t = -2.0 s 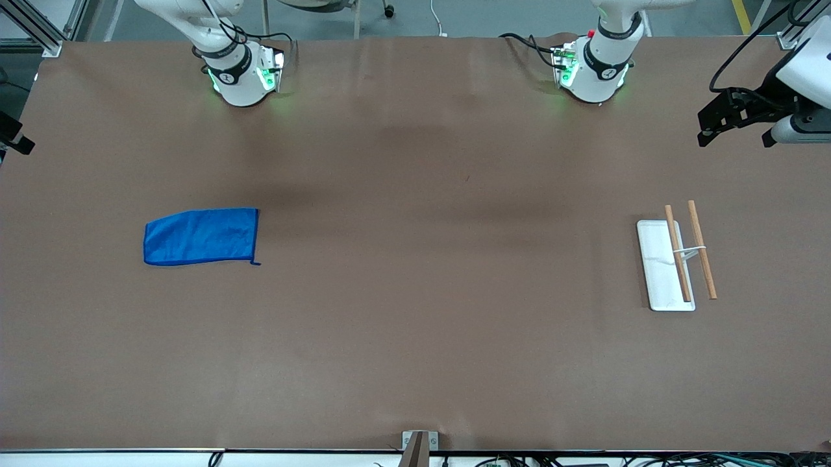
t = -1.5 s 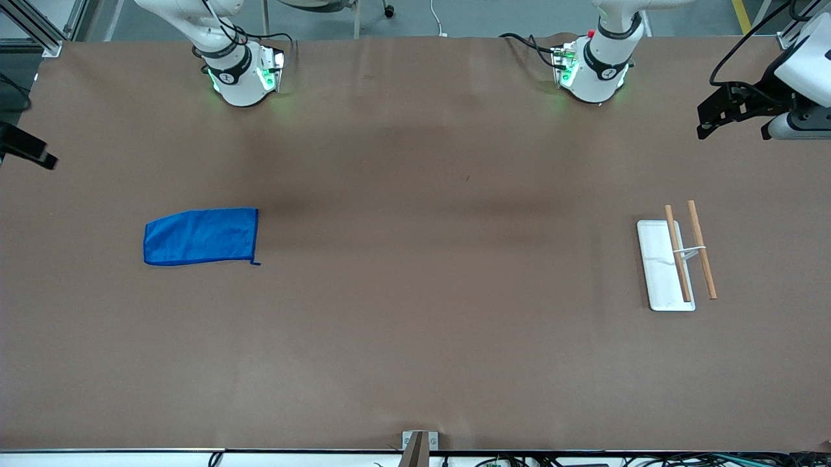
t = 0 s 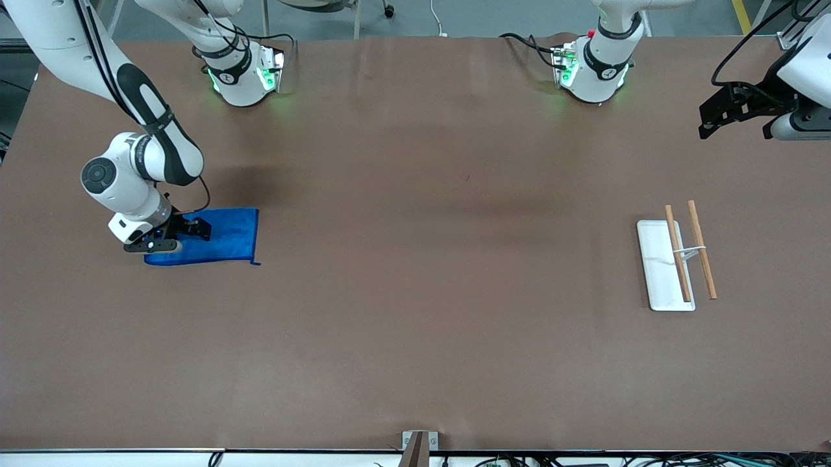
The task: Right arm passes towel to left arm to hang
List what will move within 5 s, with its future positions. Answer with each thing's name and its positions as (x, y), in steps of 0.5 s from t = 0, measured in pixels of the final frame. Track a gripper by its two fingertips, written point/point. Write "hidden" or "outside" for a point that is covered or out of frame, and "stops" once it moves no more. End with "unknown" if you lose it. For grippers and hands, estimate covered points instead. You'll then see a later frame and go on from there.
blue towel: (203, 236) (206, 238) (203, 243) (194, 250) (282, 245) (350, 217) (405, 182) (444, 166) (451, 170) (456, 174) (462, 178)
robot's left gripper: (702, 134)/(762, 134) (701, 136)/(760, 137) (698, 137)/(757, 138) (699, 139)/(759, 140) (698, 141)/(757, 142) (644, 140)/(690, 149) (559, 204)/(577, 210) (533, 230)/(526, 230) (506, 196)/(489, 205) (486, 177)/(465, 189) (484, 177)/(467, 185)
robot's right gripper: (174, 238)/(204, 237) (180, 239)/(199, 238) (182, 237)/(186, 237) (181, 244)/(186, 244) (270, 242)/(275, 242) (363, 201)/(367, 200) (428, 160)/(431, 160) (445, 159)/(447, 159) (451, 162)/(454, 163) (460, 164)/(463, 164) (465, 171)/(468, 171)

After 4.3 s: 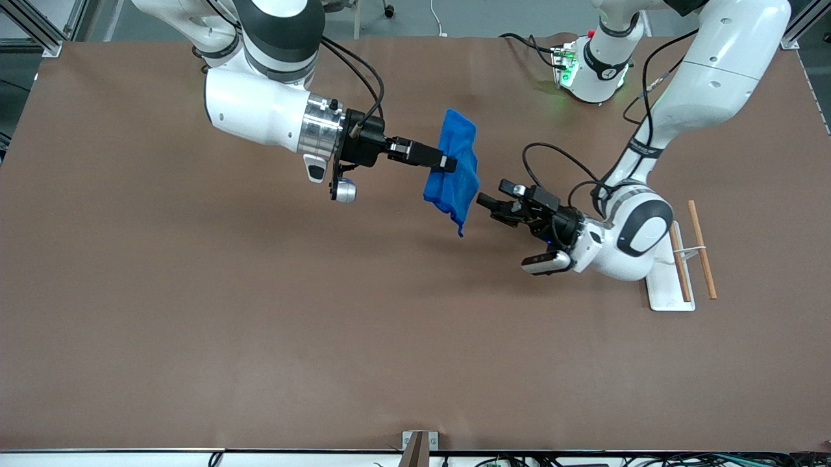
blue towel: (453, 173) (459, 176) (466, 180) (481, 192) (597, 254) (601, 243) (654, 251) (693, 253) (702, 247) (708, 244) (689, 247)
robot's left gripper: (496, 182)/(475, 194) (483, 178)/(464, 188) (480, 179)/(472, 182) (514, 200)/(513, 200) (588, 220)/(587, 220) (636, 235)/(636, 235) (693, 238)/(694, 238) (740, 232)/(741, 232) (755, 227)/(756, 227) (763, 230)/(763, 230) (759, 237)/(773, 240)
robot's right gripper: (456, 165)/(458, 165) (464, 169)/(467, 169) (465, 171)/(468, 171) (464, 172)/(467, 172) (398, 196)/(419, 197) (237, 230)/(271, 235) (87, 213)/(127, 224) outside/(21, 157) outside/(42, 170) outside/(38, 167) outside/(34, 166)

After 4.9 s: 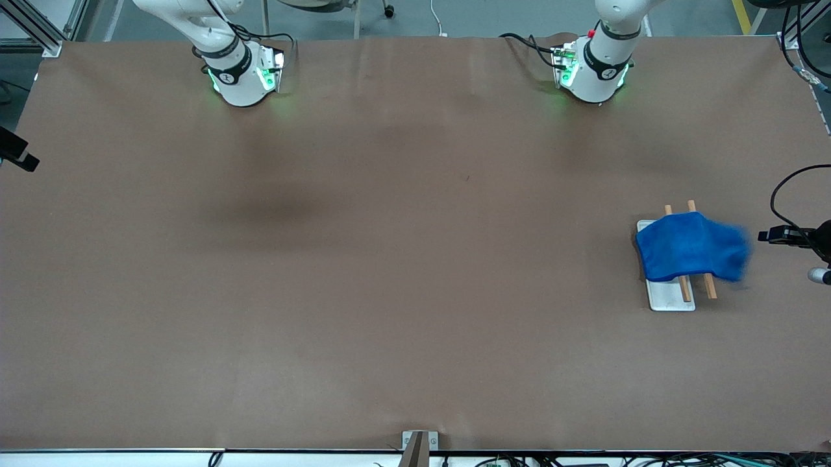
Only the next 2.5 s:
blue towel: (692, 246) (676, 248) stops
robot's left gripper: (761, 235)/(770, 238) (757, 242)/(790, 247) (762, 250)/(806, 247) (730, 221)/(780, 215) (727, 177)/(787, 171) (715, 150)/(774, 148)

